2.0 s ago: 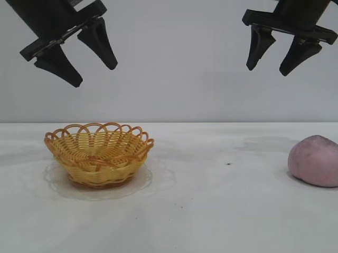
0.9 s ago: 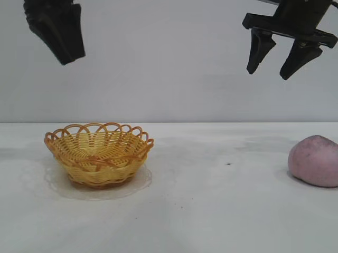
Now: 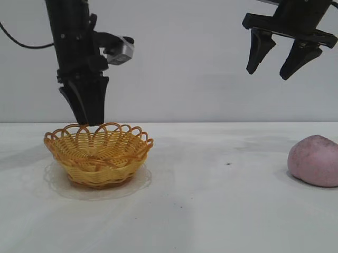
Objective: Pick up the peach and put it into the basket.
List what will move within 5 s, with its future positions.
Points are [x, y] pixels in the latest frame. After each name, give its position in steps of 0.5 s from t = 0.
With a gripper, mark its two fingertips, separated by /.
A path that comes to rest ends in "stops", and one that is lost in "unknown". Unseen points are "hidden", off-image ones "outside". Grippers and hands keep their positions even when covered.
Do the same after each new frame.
yellow wicker basket: [99, 155] [117, 146] [152, 69] [175, 108] [194, 147] [195, 154] stops
robot's left gripper: [90, 132]/[96, 131] [94, 141]/[94, 141] [108, 58]/[108, 58] [112, 108]/[112, 108] [143, 150]/[143, 150] [124, 163]/[162, 142] [70, 103]/[94, 99] outside outside outside outside

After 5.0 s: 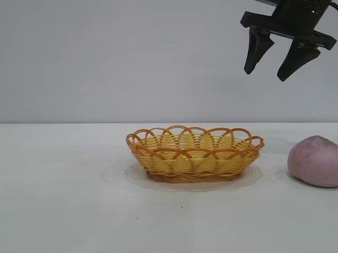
pink peach: [315, 161] [315, 161] [315, 161] [315, 161] [315, 161] [315, 161] [315, 157] [299, 143] [221, 99] [197, 127] [195, 144]
robot's right gripper: [252, 79]/[273, 84] [253, 80]/[273, 84] [257, 84]/[277, 89] [278, 68]/[299, 75] [301, 72]/[317, 77] [317, 99]/[335, 104] [317, 149]/[337, 154] [312, 122]/[312, 122] [230, 66]/[230, 66] [194, 125]/[197, 126] [181, 106]/[205, 113]

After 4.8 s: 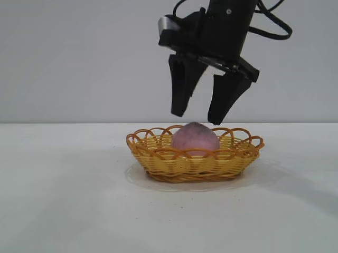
robot's right gripper: [181, 121]/[206, 128] [224, 67]/[247, 71] [318, 67]/outside outside outside outside stops

